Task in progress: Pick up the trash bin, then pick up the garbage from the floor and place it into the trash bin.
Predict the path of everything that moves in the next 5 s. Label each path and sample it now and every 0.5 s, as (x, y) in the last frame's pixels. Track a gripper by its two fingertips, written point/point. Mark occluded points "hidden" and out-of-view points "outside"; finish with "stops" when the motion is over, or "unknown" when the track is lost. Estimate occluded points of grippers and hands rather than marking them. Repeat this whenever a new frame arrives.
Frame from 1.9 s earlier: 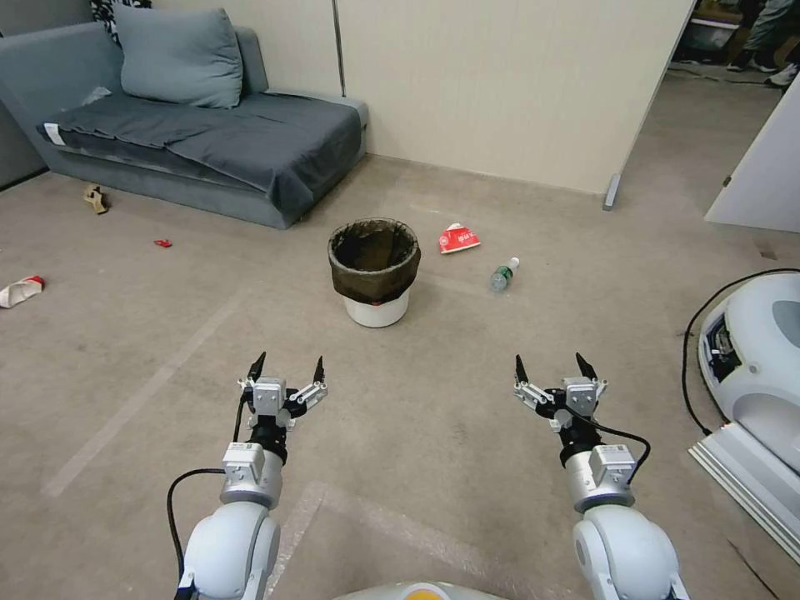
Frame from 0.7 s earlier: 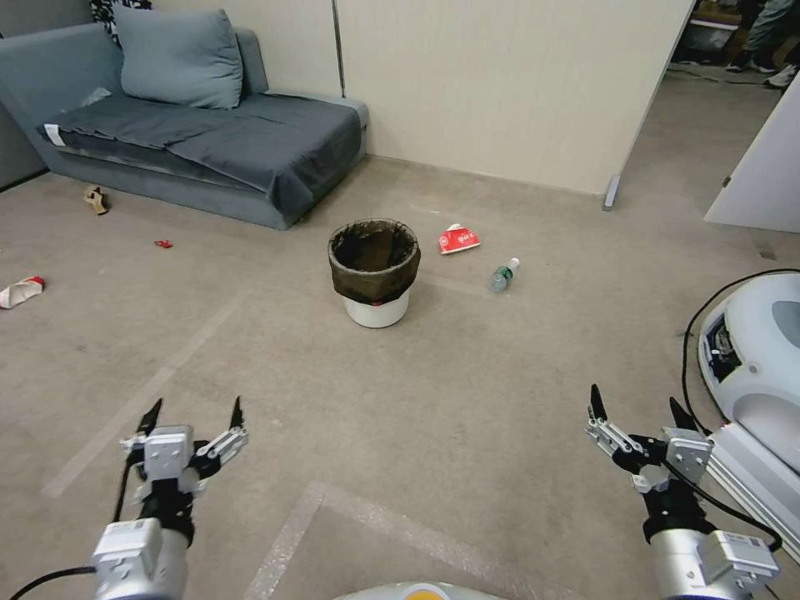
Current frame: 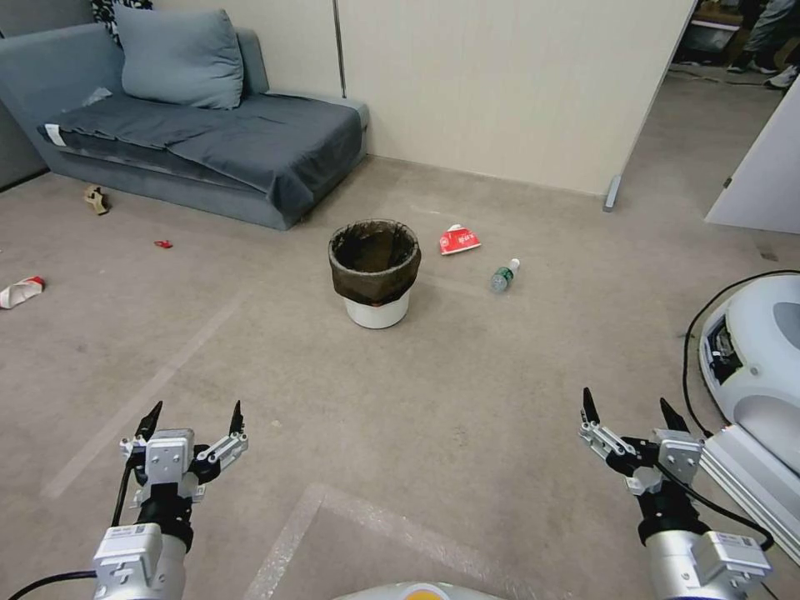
white trash bin with black liner: (374, 271) (372, 286) (371, 305) (367, 331) (363, 374) (359, 414) (359, 424) stops
clear plastic bottle with green label: (504, 275) (508, 290) (512, 306) (518, 328) (530, 364) (538, 397) (541, 406) stops
crushed red and white paper cup: (459, 239) (460, 250) (462, 264) (465, 281) (470, 310) (474, 336) stops
robot's left gripper: (159, 406)/(238, 403) (165, 407)/(243, 405) (164, 407)/(242, 405) (165, 408)/(243, 406) (166, 409)/(243, 406) (168, 410)/(244, 408) (205, 393)/(272, 396) (241, 404)/(302, 407) (256, 409)/(312, 410) (254, 411)/(308, 409) (270, 410)/(321, 409)
robot's right gripper: (662, 401)/(587, 391) (659, 402)/(584, 393) (659, 402)/(584, 392) (658, 402)/(583, 393) (656, 402)/(582, 394) (652, 402)/(579, 393) (651, 407)/(579, 398) (635, 410)/(567, 401) (641, 418)/(571, 405) (645, 420)/(575, 406) (637, 423)/(568, 409)

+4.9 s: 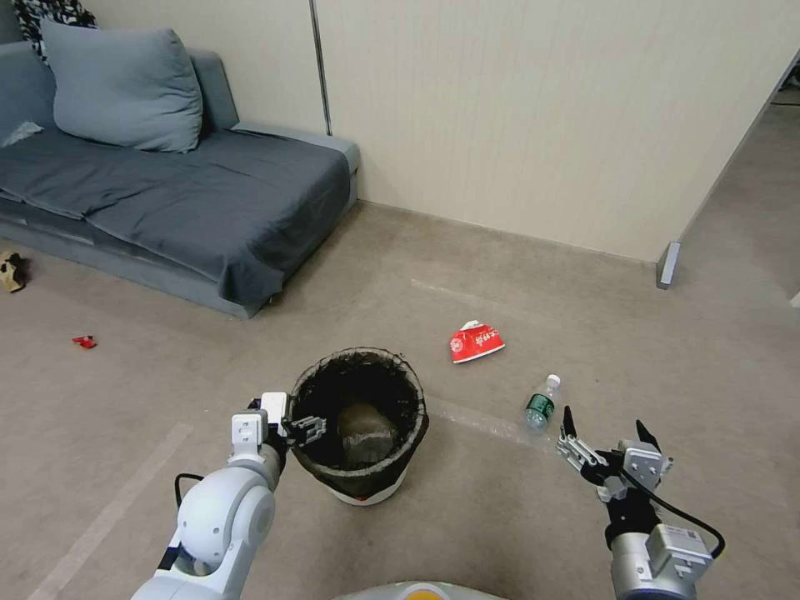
white trash bin with black liner: (359, 424) (361, 425) (363, 427) (365, 429) (351, 406) (352, 416) stops
clear plastic bottle with green label: (541, 406) (541, 406) (541, 406) (541, 406) (541, 406) (541, 406) (541, 408) (541, 409) (548, 427) (554, 445) (558, 460)
crushed red and white paper cup: (476, 342) (476, 342) (476, 342) (476, 342) (476, 342) (476, 342) (476, 344) (476, 345) (478, 359) (480, 374) (484, 384)
robot's left gripper: (268, 411)/(320, 409) (285, 408)/(318, 407) (301, 408)/(306, 408) (305, 402)/(308, 402) (286, 373)/(287, 373) (283, 380)/(285, 380) stops
robot's right gripper: (638, 423)/(568, 409) (636, 423)/(567, 410) (636, 423)/(566, 410) (641, 418)/(571, 404) (664, 412)/(591, 394) (667, 411)/(593, 392) (670, 410)/(596, 392) (668, 409)/(594, 391) (665, 411)/(592, 393) (661, 413)/(589, 396) (658, 415)/(587, 398)

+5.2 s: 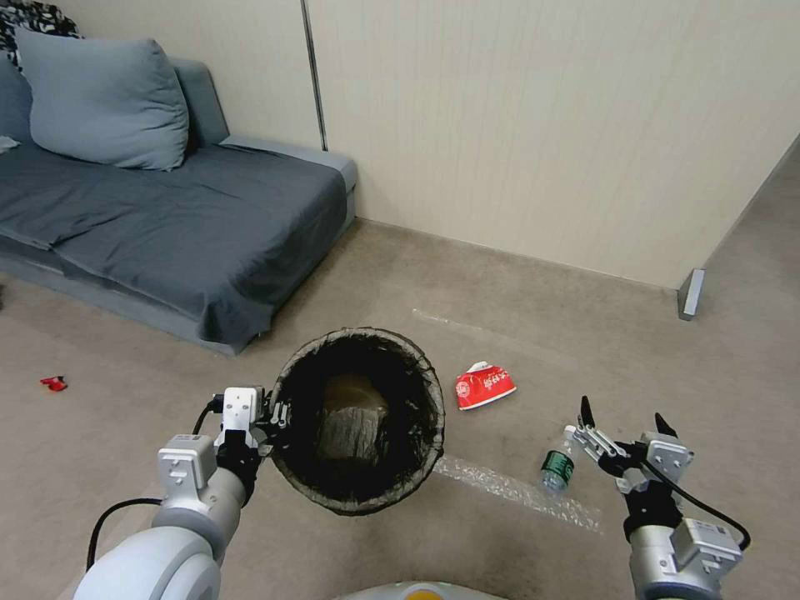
clear plastic bottle with green label: (559, 464) (559, 464) (559, 464) (559, 464) (559, 464) (556, 462) (568, 437) (588, 382) (573, 290) (499, 280) (426, 340)
robot's right gripper: (657, 416)/(586, 399) (628, 426)/(568, 406) (584, 439)/(538, 417) (579, 464)/(536, 436) (578, 478)/(537, 450) (568, 476)/(538, 454) (558, 465)/(547, 457) (595, 389)/(585, 385) (564, 287)/(553, 285) (491, 282)/(481, 285) (409, 355)/(399, 361)

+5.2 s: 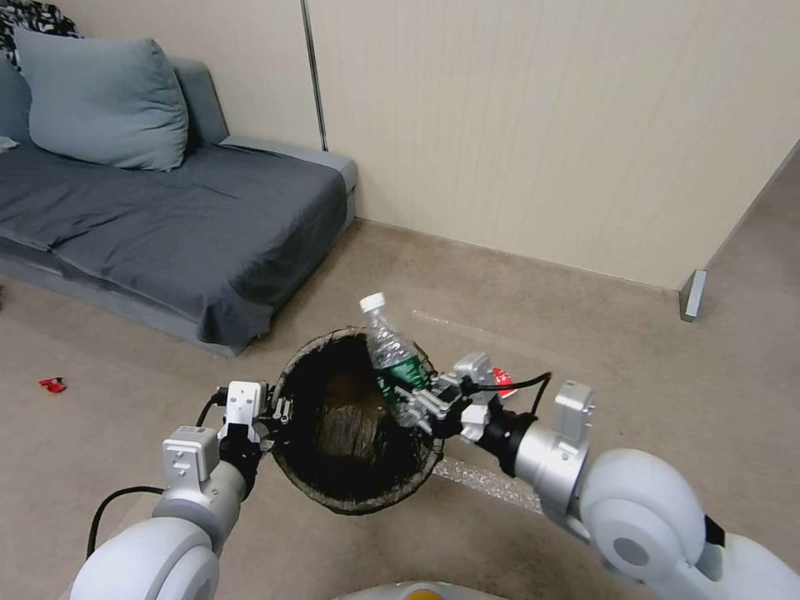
clear plastic bottle with green label: (396, 364) (365, 389) (361, 408) (358, 432) (355, 434) (351, 436) (347, 437) (343, 437) stops
robot's left gripper: (289, 379)/(291, 379) (291, 379)/(293, 379) (292, 380)/(294, 380) (292, 377)/(293, 378) (286, 378)/(288, 378) (279, 381)/(281, 381) (273, 384)/(275, 384) stops
robot's right gripper: (396, 370)/(386, 377) (367, 397)/(354, 407) (396, 364)/(355, 392) (463, 301)/(410, 331) (547, 279)/(485, 296) (556, 311)/(497, 316) (538, 348)/(492, 340) (525, 363)/(485, 347) (511, 384)/(476, 362) (505, 384)/(470, 362) (498, 379)/(464, 358)

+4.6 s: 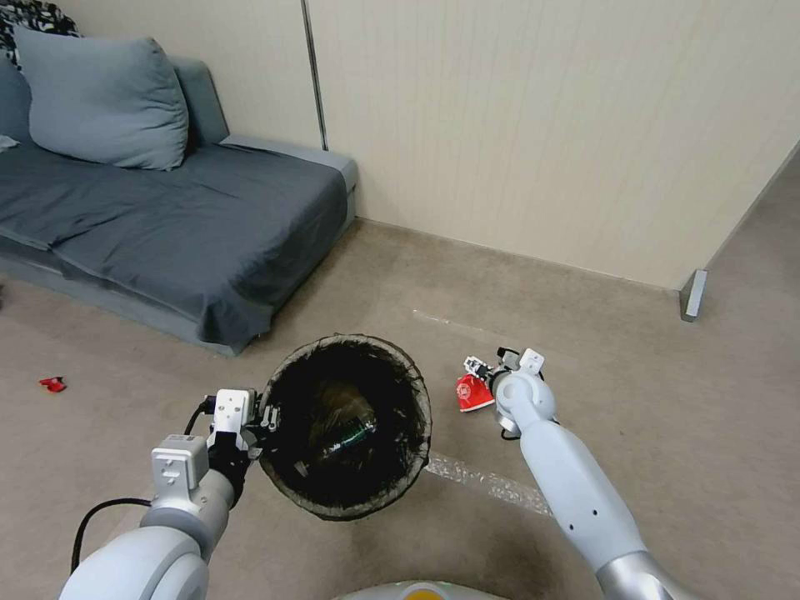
crushed red and white paper cup: (485, 387) (485, 387) (483, 385) (482, 384) (488, 377) (512, 340) (521, 281) (438, 311) (370, 343) (362, 382) (355, 422)
robot's right gripper: (503, 383)/(469, 361) (497, 378)/(464, 357) (491, 377)/(463, 360) (480, 373)/(470, 366) (479, 370)/(479, 370) (516, 330)/(516, 330) (534, 265)/(534, 265) (444, 283)/(444, 284) (373, 361)/(372, 361) (360, 412)/(360, 413) (385, 397)/(358, 420)

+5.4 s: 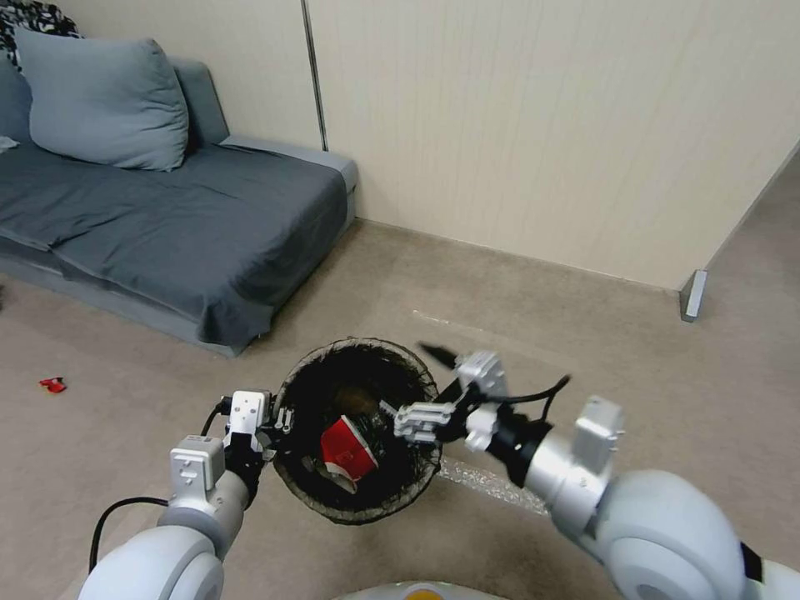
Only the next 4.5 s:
white trash bin with black liner: (356, 430) (353, 430) (351, 430) (350, 433) (351, 437) (350, 442) stops
crushed red and white paper cup: (349, 454) (344, 452) (341, 452) (340, 456) (339, 461) (339, 466) stops
robot's left gripper: (290, 388)/(292, 388) (284, 386)/(286, 386) (280, 389)/(281, 389) (280, 395)/(281, 395) (281, 396)/(282, 397) (280, 399)/(281, 399) stops
robot's right gripper: (415, 356)/(365, 395) (588, 265)/(518, 278) (649, 341)/(571, 345) (642, 367)/(563, 369) (644, 371)/(564, 373) (641, 374)/(562, 375) (635, 378)/(558, 380) (626, 379)/(550, 381) (623, 379)/(547, 382) (619, 380)/(543, 382)

